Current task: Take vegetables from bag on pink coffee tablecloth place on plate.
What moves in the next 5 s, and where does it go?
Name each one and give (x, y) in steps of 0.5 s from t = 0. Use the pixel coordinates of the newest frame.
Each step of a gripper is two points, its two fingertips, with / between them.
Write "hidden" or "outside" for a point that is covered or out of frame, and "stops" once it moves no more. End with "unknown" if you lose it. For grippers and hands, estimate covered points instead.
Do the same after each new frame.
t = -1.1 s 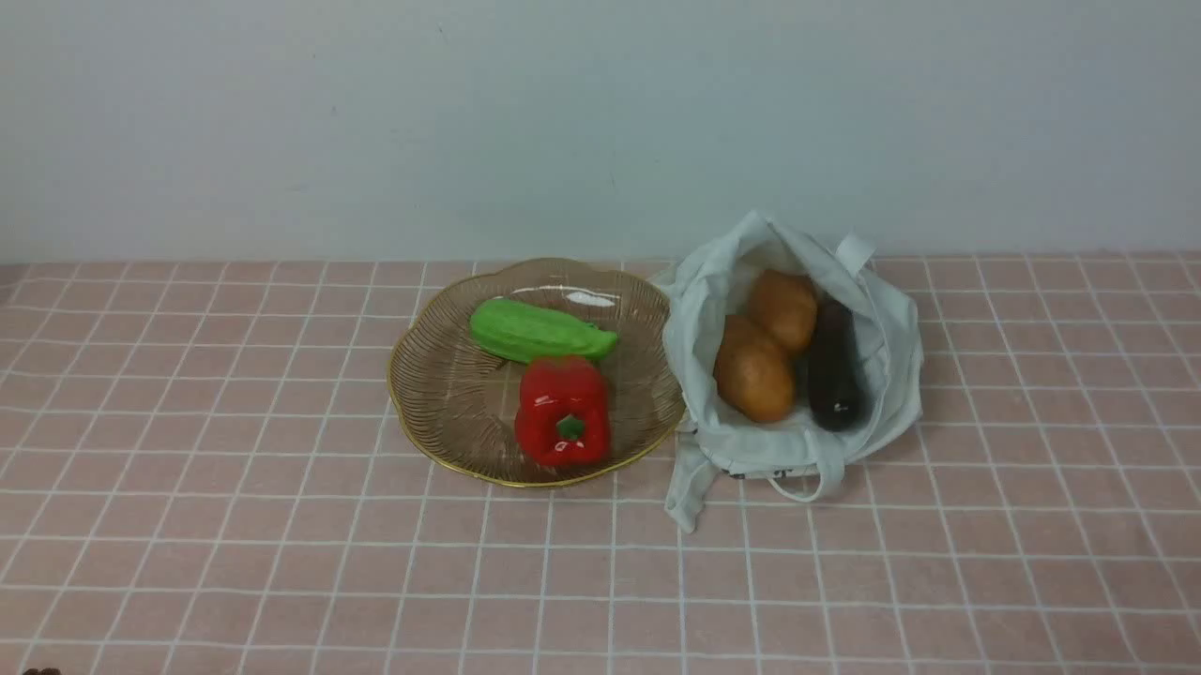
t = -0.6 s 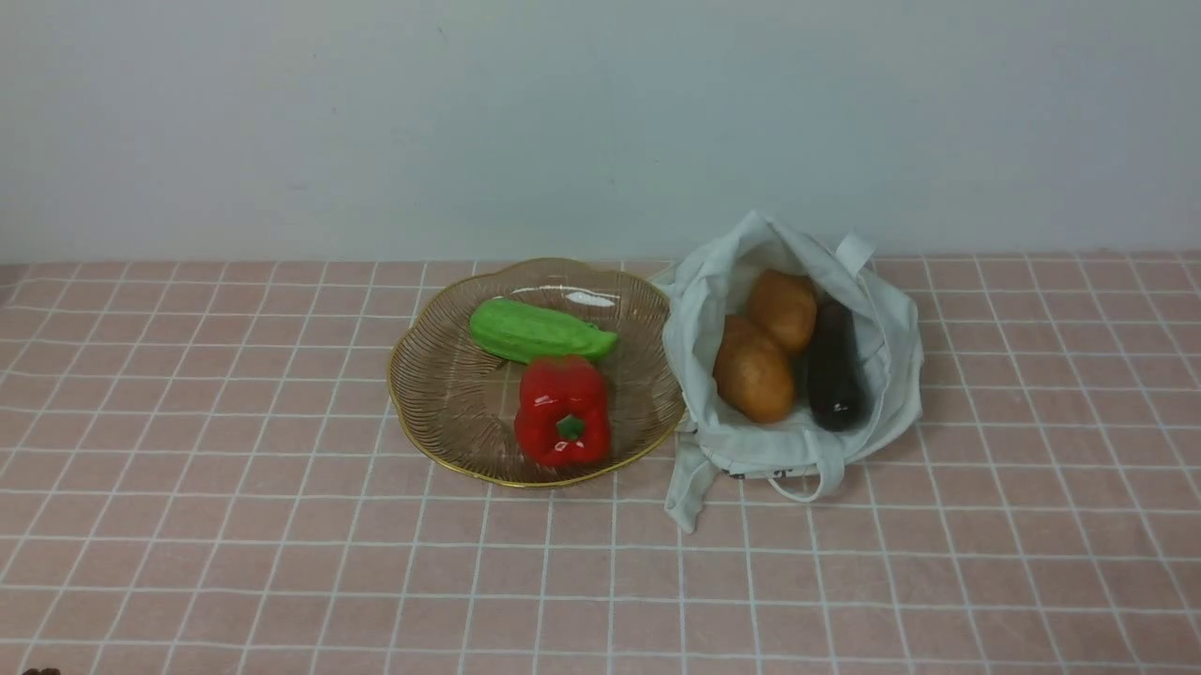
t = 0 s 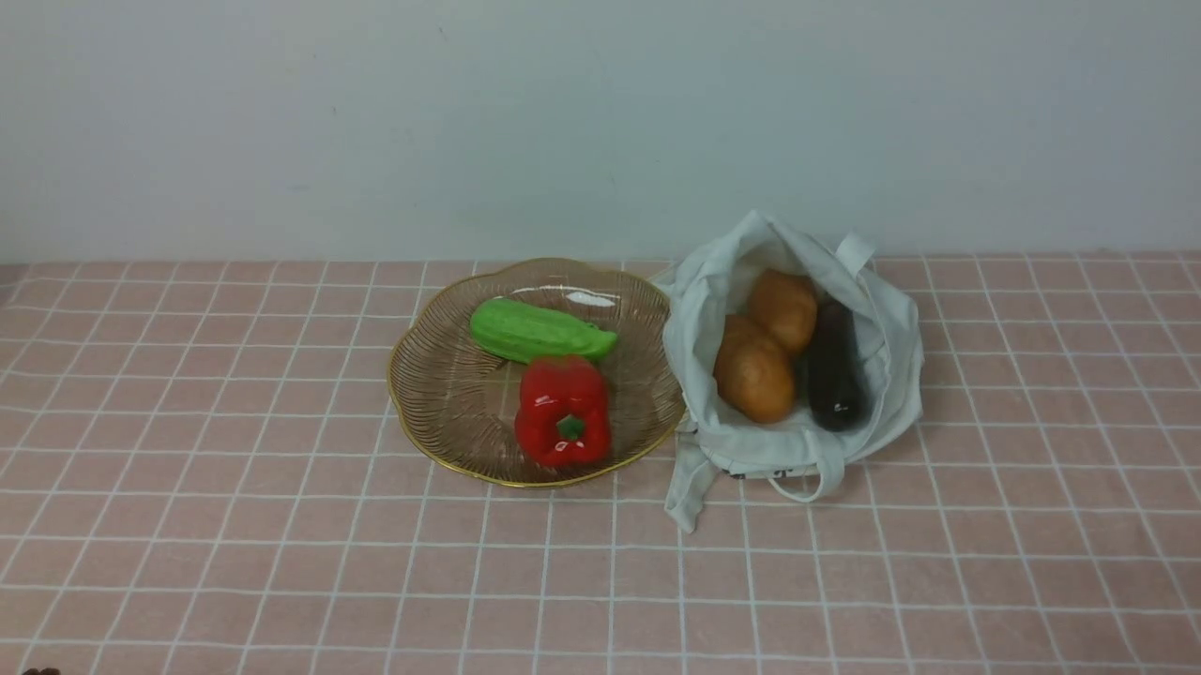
brown potato: (754, 369) (754, 369) (754, 369) (754, 369) (754, 369) (756, 373) (759, 381) (714, 368) (657, 349) (610, 341) (604, 379)
red bell pepper: (563, 412) (563, 412) (563, 412) (563, 412) (563, 412) (563, 412) (563, 412) (563, 412) (563, 412) (558, 414) (536, 424)
robot's right gripper: outside outside outside (972, 521)/(976, 521) (790, 385)/(823, 379) (730, 385)/(802, 367) (735, 401)/(791, 387) (818, 429)/(885, 410) (547, 362)/(607, 335) (596, 374)/(652, 345) (576, 302)/(659, 264)

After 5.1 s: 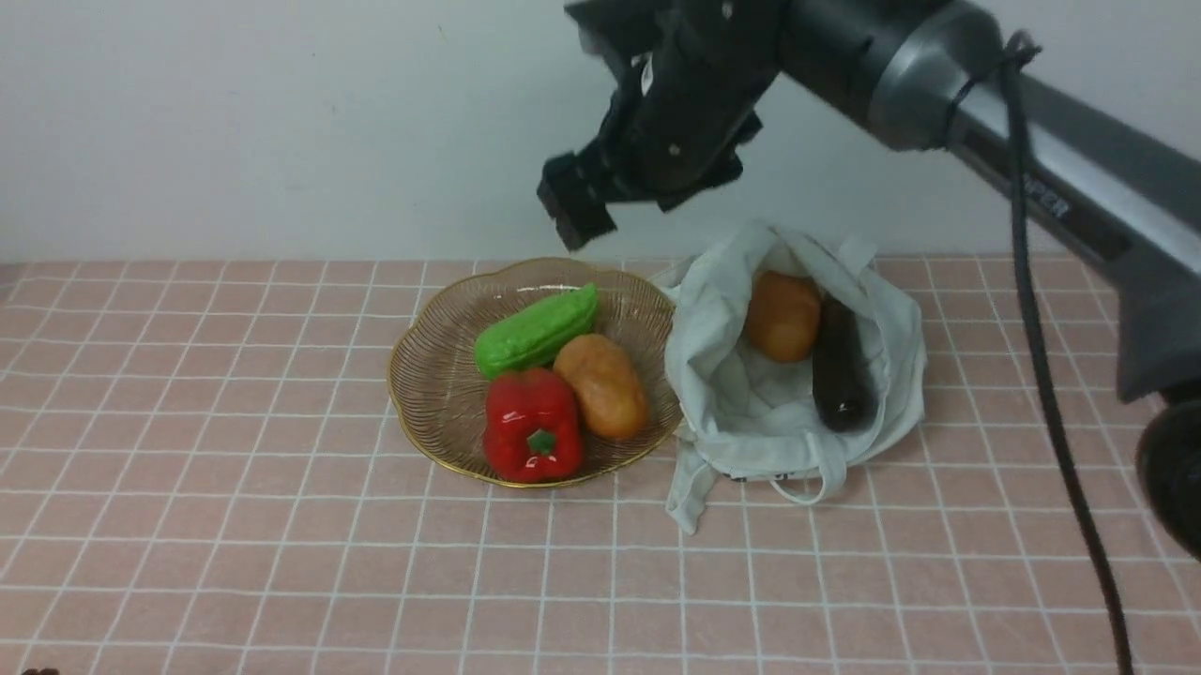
robot's right gripper: (563, 224)/(647, 189) outside outside outside outside outside outside outside outside stops

